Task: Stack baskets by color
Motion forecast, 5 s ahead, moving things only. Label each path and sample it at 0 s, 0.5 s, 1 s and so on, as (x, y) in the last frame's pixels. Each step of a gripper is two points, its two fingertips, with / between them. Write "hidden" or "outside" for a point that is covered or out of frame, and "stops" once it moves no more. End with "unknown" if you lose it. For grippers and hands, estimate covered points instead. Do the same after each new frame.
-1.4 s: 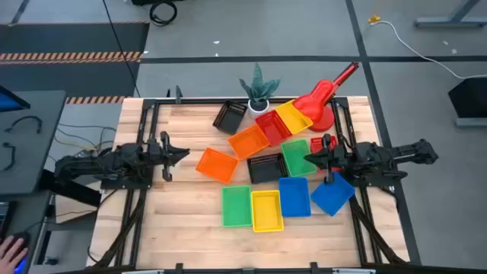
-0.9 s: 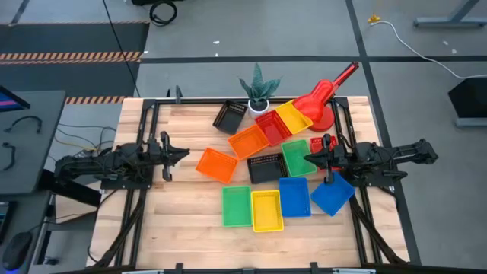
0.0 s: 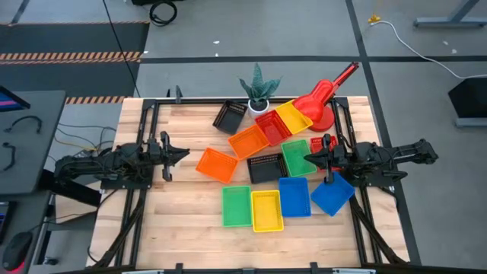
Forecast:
black plastic basket: (229, 117) (229, 117) (229, 117) (229, 117) (229, 117) (229, 117) (229, 117) (228, 118) (212, 122) (213, 120) (214, 117)
robot's right gripper: (303, 157)/(303, 157) (303, 157)/(303, 157) (307, 151)/(307, 150) (297, 136)/(297, 136) (245, 136)/(246, 132) (220, 129)/(221, 122) (225, 129)/(226, 123) (225, 132)/(225, 131) (211, 133)/(211, 132) (198, 137)/(198, 136) (207, 127)/(207, 127)

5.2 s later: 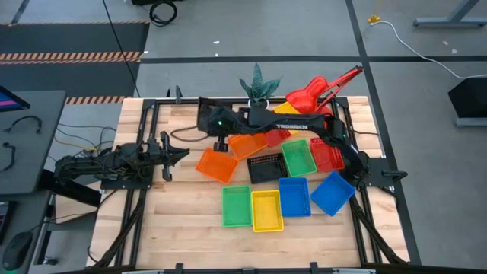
black plastic basket: (215, 116) (214, 162) (211, 228) (185, 225) (190, 205) (189, 203) (189, 203) (189, 203) (189, 203) (180, 203) (173, 203)
green plastic basket: (237, 206) (237, 206) (237, 206) (237, 206) (237, 206) (237, 206) (237, 206) (233, 207) (225, 209) (213, 205) (202, 202)
robot's right gripper: (211, 129)/(211, 129) (219, 160)/(219, 159) (223, 240)/(223, 240) (192, 236)/(192, 236) (192, 225)/(192, 223) (186, 235)/(185, 222) (234, 243)/(230, 231) (233, 233)/(232, 222) (220, 231)/(220, 230) (206, 221)/(206, 220) (197, 224)/(197, 221)

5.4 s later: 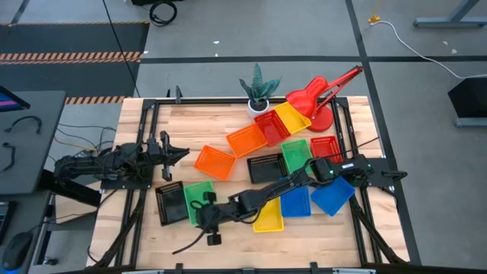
black plastic basket: (172, 203) (172, 203) (164, 203) (161, 202) stops
green plastic basket: (201, 202) (201, 202) (192, 203) (189, 204) stops
orange plastic basket: (215, 163) (215, 163) (215, 163) (215, 163) (218, 165) (222, 168) (229, 200) (223, 204) (219, 206) stops
robot's right gripper: (197, 227)/(196, 218) (223, 206)/(223, 204) (205, 209)/(205, 209) (221, 191)/(221, 189) (232, 175)/(228, 168) (231, 186)/(230, 185) (229, 222)/(230, 221) (220, 220)/(221, 218) (229, 217)/(229, 210) (237, 208)/(237, 208) (230, 210)/(230, 210)

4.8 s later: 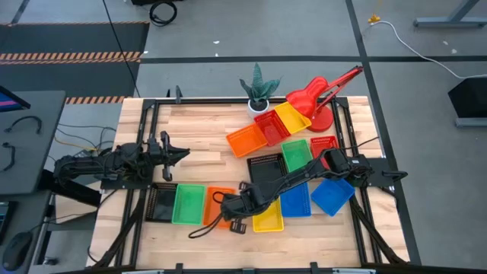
yellow plastic basket: (267, 211) (267, 211) (267, 211) (267, 211) (262, 215) (248, 212) (244, 207) (243, 207) (243, 207) (240, 207) (239, 206)
robot's right gripper: (235, 210)/(235, 210) (230, 209)/(230, 208) (249, 221)/(249, 221) (272, 238)/(271, 229) (268, 233)/(268, 230) (249, 232)/(249, 231) (242, 225)/(242, 223) (242, 228)/(242, 221) (264, 212)/(264, 212) (255, 212)/(255, 211) (257, 214)/(257, 213)

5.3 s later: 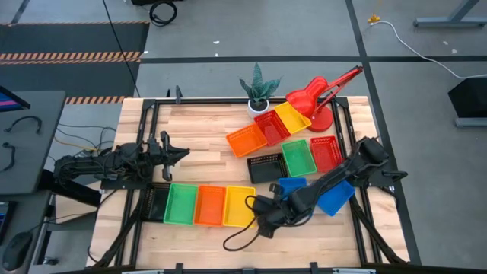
robot's left gripper: (190, 151)/(190, 152) (190, 151)/(190, 152) (190, 150)/(190, 152) (189, 150)/(189, 151) (192, 162)/(192, 162) (177, 186)/(177, 186) (169, 196)/(169, 196) (190, 197)/(190, 197) (193, 194)/(193, 194) (192, 189)/(192, 190) (187, 191)/(187, 191)
robot's right gripper: (259, 211)/(259, 210) (213, 228)/(213, 227) (226, 214)/(226, 213) (250, 245)/(250, 245) (253, 242)/(253, 241) (256, 240)/(256, 240) (259, 237)/(259, 237) (258, 231)/(258, 231) (262, 209)/(262, 209) (252, 203)/(252, 203) (261, 205)/(261, 204)

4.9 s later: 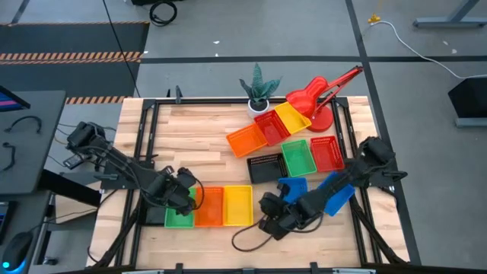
blue plastic basket: (294, 197) (294, 197) (294, 197) (294, 197) (294, 197) (289, 198) (276, 201) (266, 202) stops
robot's left gripper: (187, 190)/(187, 191) (203, 197)/(203, 198) (214, 184)/(215, 185) (210, 189)/(210, 189) (210, 200)/(210, 201) stops
robot's right gripper: (260, 202)/(260, 202) (275, 201)/(275, 200) (252, 173)/(256, 167) (280, 208)/(279, 200) (297, 230)/(296, 221) (294, 221)/(294, 216) (275, 226)/(275, 226) (263, 223)/(263, 221) (273, 223)/(272, 215) (288, 183)/(288, 178) (283, 180)/(282, 175)

